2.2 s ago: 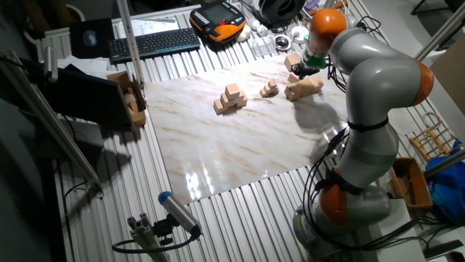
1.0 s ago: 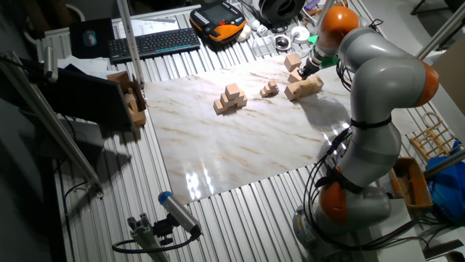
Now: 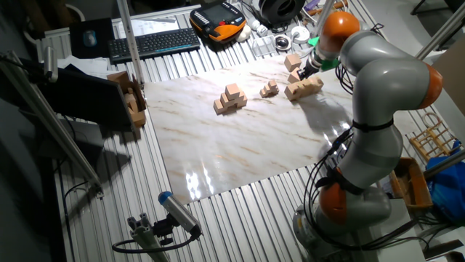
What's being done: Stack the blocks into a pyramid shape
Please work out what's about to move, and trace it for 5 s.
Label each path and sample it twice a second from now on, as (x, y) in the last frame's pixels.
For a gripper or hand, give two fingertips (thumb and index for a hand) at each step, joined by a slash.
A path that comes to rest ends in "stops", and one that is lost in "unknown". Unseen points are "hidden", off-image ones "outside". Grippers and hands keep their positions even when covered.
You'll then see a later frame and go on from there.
wooden cube: (296, 77) (296, 77) (296, 77) (296, 77) (296, 77) (296, 77) (296, 76) (286, 75) (277, 71) stops
human hand: outside outside outside outside outside outside (298, 62)/(291, 74) (293, 60)/(281, 72) (290, 45)/(294, 58) (277, 24)/(277, 32) outside
gripper: (300, 80)/(303, 78) (298, 79)/(307, 74) (296, 78)/(309, 70) (297, 77)/(307, 70) (297, 75)/(307, 71) (301, 73)/(306, 73) (303, 73)/(303, 73) (303, 73)/(303, 73) (300, 73)/(300, 73) (303, 75)/(303, 75) (309, 77)/(309, 77)

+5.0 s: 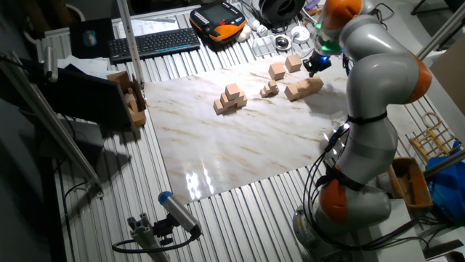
gripper: (309, 77)/(309, 77) (308, 77)/(308, 77) (308, 83)/(308, 83) (308, 90)/(308, 90) (309, 87)/(311, 88) (307, 82)/(313, 89) (308, 78)/(316, 89) (306, 78)/(313, 90) stops

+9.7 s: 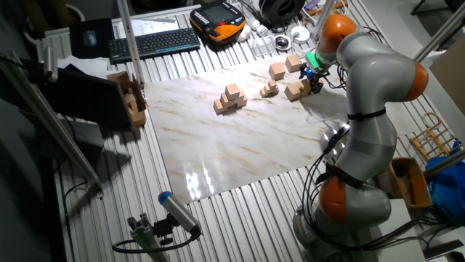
gripper: (299, 80)/(307, 94) (299, 81)/(307, 95) (300, 82)/(307, 96) (300, 82)/(307, 96) (300, 83)/(308, 97) (301, 83)/(308, 97) (301, 84)/(309, 98) (302, 85)/(310, 99) (303, 87)/(310, 101) (304, 91)/(310, 101) (305, 92)/(311, 101)

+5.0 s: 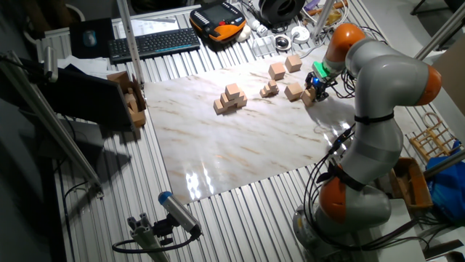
long wooden block: (312, 93) (314, 93) (315, 91) (315, 86) (315, 81) stops
gripper: (305, 92)/(311, 101) (308, 92)/(313, 101) (309, 88)/(315, 97) (311, 78)/(317, 87) (310, 75)/(316, 85) stops

